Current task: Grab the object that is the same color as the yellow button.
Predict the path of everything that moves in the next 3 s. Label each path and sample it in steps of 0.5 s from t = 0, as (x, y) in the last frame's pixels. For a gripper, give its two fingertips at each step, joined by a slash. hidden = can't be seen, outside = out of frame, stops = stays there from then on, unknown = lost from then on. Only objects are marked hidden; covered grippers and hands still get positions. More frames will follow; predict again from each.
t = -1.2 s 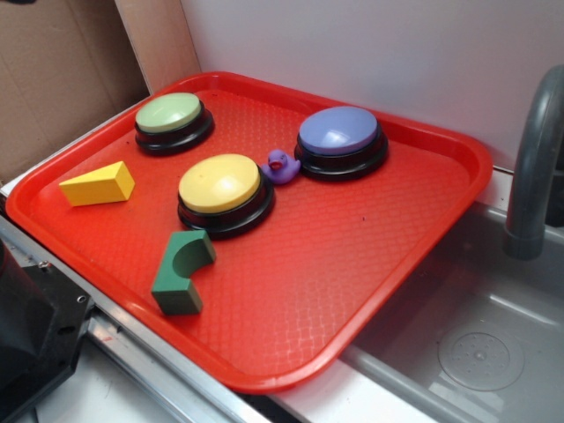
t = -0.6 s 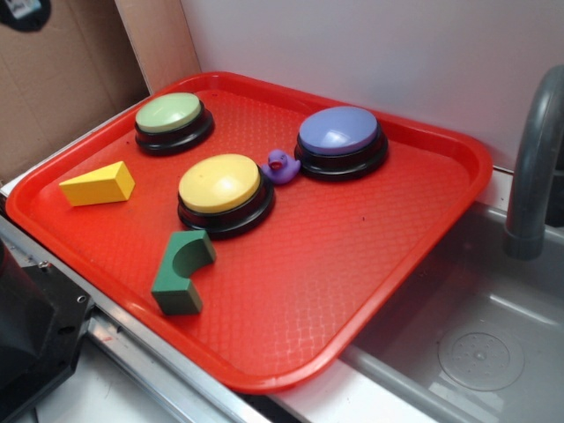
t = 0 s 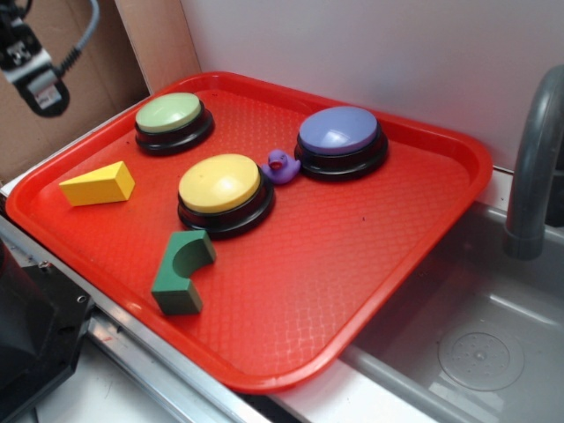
yellow wedge block: (100, 184) (100, 184) (100, 184) (100, 183) (101, 165) (120, 126) (137, 103)
robot's right gripper: (40, 71)/(63, 97) (73, 130)/(88, 164) (90, 170)/(105, 202) (102, 191)/(112, 211) (103, 179)/(112, 193) (121, 136)/(139, 144) (155, 121)/(177, 126)

